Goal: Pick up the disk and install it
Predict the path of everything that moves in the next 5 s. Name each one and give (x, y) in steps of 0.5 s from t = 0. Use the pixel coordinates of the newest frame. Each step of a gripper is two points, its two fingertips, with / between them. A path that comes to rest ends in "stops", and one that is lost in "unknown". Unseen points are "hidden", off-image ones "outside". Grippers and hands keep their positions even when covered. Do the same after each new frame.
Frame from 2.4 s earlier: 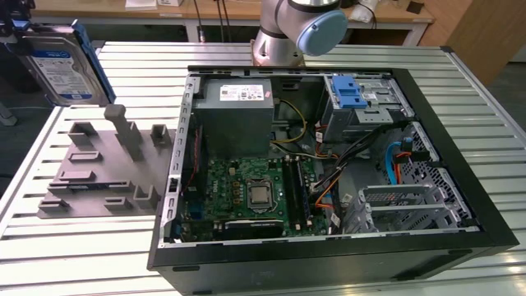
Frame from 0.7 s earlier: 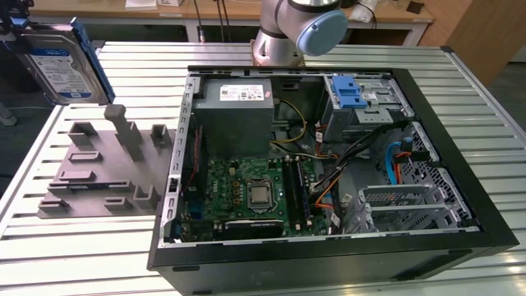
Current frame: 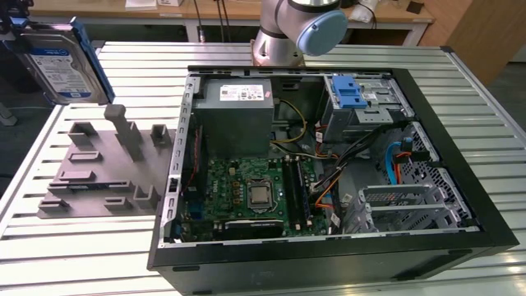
hard disk in blue caddy: (62, 62) (61, 59) (60, 57) (59, 55) (58, 54) (57, 53) (57, 52) (56, 51) stops
gripper: (35, 41)/(27, 51) (34, 39)/(25, 49) (32, 36)/(23, 46) (31, 34)/(21, 44) (30, 33)/(20, 42) (29, 32)/(20, 41) (28, 31)/(19, 40) (27, 29)/(18, 39) (27, 28)/(17, 37) stops

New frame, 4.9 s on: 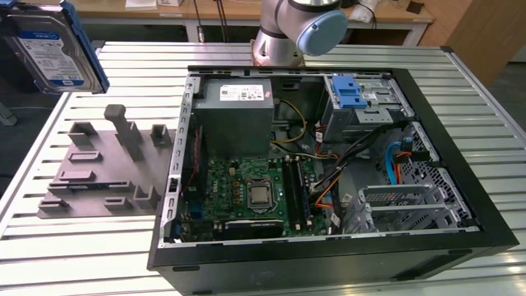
hard disk in blue caddy: (54, 48) (53, 46) (52, 45) (52, 44) (52, 43) (51, 43) (51, 42) (50, 41) (48, 39) (46, 35) (44, 31)
gripper: (25, 25)/(15, 35) (24, 24)/(14, 33) (23, 22)/(13, 32) (22, 21)/(12, 30) (22, 20)/(12, 30) (21, 19)/(11, 29) (21, 19)/(11, 28) (20, 18)/(10, 27) (18, 14)/(7, 23) (14, 9)/(3, 18) (11, 4)/(0, 13)

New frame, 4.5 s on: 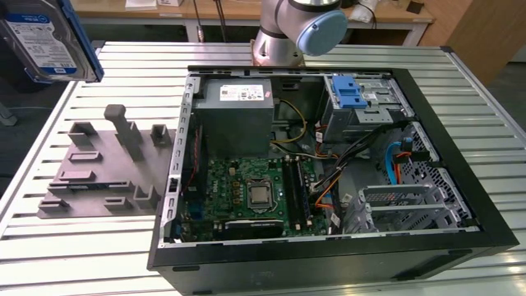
hard disk in blue caddy: (46, 35) (44, 31) (42, 27) (40, 24) (38, 21) (36, 18) (34, 14) (32, 11) (31, 8) stops
gripper: (14, 9)/(3, 18) (11, 4)/(0, 13) outside outside outside outside outside outside outside stops

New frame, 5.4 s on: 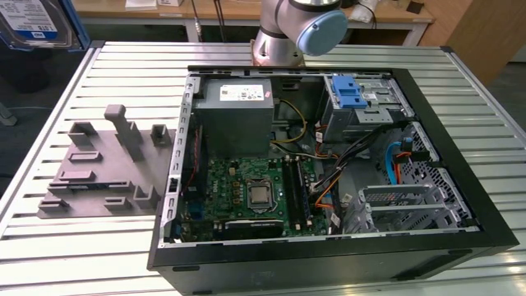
hard disk in blue caddy: (32, 7) (41, 7) (47, 7) (53, 7) (58, 7) (62, 7) (67, 7) (70, 7) (74, 7) (79, 7) (86, 7)

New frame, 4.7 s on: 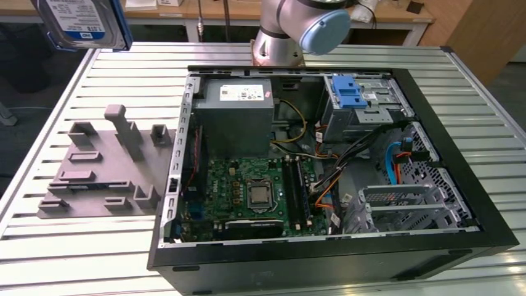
hard disk in blue caddy: (81, 7) (88, 7) (95, 7) (102, 7) (106, 7) (110, 7) (114, 7) (118, 7) (122, 7) (127, 7) (130, 7)

